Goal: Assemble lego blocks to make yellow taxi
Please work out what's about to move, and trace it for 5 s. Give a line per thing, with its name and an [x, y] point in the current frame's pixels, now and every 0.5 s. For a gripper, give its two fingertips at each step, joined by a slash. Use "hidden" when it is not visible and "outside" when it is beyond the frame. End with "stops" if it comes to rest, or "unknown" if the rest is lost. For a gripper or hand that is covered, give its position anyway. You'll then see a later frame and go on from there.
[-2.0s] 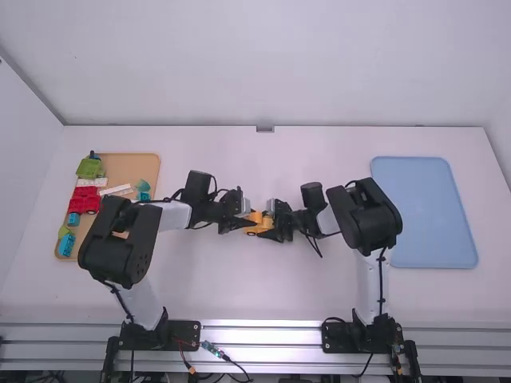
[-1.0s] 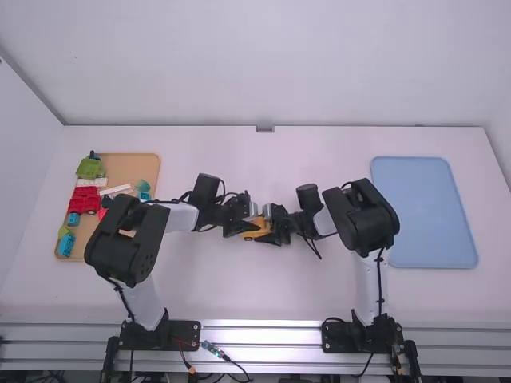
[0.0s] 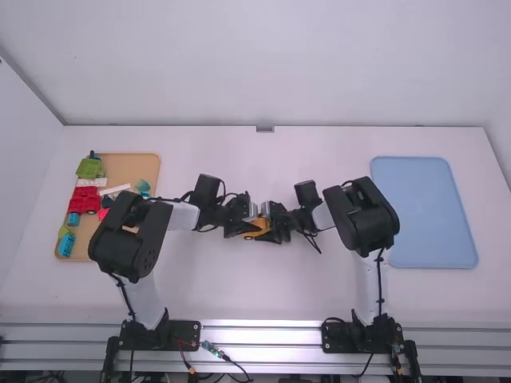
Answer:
robot's left gripper: [260, 220]/[261, 228] [262, 220]/[263, 229] [262, 221]/[262, 229] [262, 221]/[263, 229] [262, 221]/[262, 232] [260, 222]/[261, 234] [259, 221]/[260, 233] [259, 222]/[260, 234] [256, 216]/[258, 231] [247, 208]/[249, 224] [210, 185]/[219, 214]

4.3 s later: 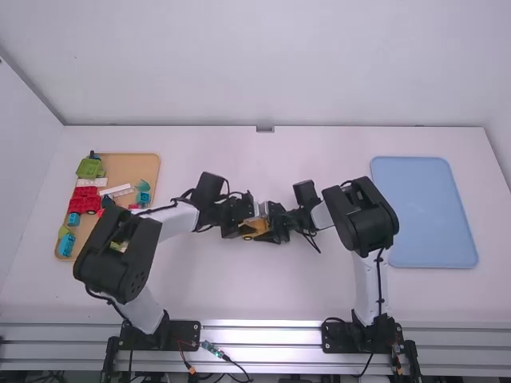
yellow lego car base: [255, 230] [257, 227] [257, 227] [258, 223] [299, 186] [395, 179] [398, 199] [400, 203] [402, 207] stops
yellow lego roof block: [257, 224] [259, 222] [259, 221] [259, 217] [299, 180] [397, 173] [401, 195] [404, 199] [406, 203] hidden hidden
robot's left gripper: [254, 216]/[256, 231] [227, 194]/[234, 223] [202, 180]/[211, 210] [202, 180]/[211, 210] [202, 177]/[211, 208] [202, 176]/[211, 207] [202, 176]/[211, 207] [202, 176]/[211, 207] [196, 166]/[210, 193] [177, 160]/[209, 170] [155, 173]/[184, 175]
robot's right gripper: [254, 237]/[254, 220] [257, 235]/[257, 218] [255, 237]/[256, 210] [251, 232]/[251, 216] [286, 196]/[293, 181] [381, 179]/[398, 171] [389, 197]/[406, 194] [386, 198]/[413, 196] [387, 192]/[419, 191] [363, 173]/[399, 172] [348, 163]/[379, 162]

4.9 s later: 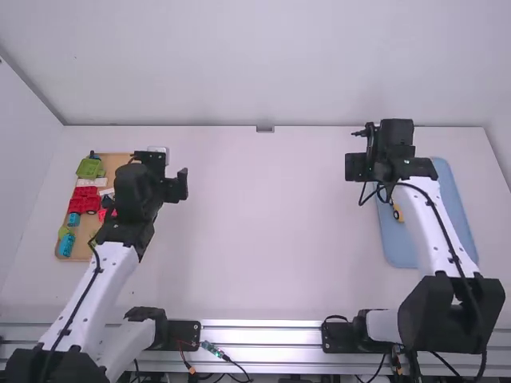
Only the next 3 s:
robot's left gripper: [154, 167]/[185, 170] [158, 196]/[179, 198] [167, 226]/[175, 226] [169, 225]/[169, 225] [165, 220]/[165, 220] stops
robot's right gripper: [349, 164]/[380, 163] [357, 162]/[380, 163] [369, 168]/[380, 168] [370, 201]/[370, 201] [364, 221]/[364, 221] [365, 223]/[365, 223] [369, 220]/[369, 220]

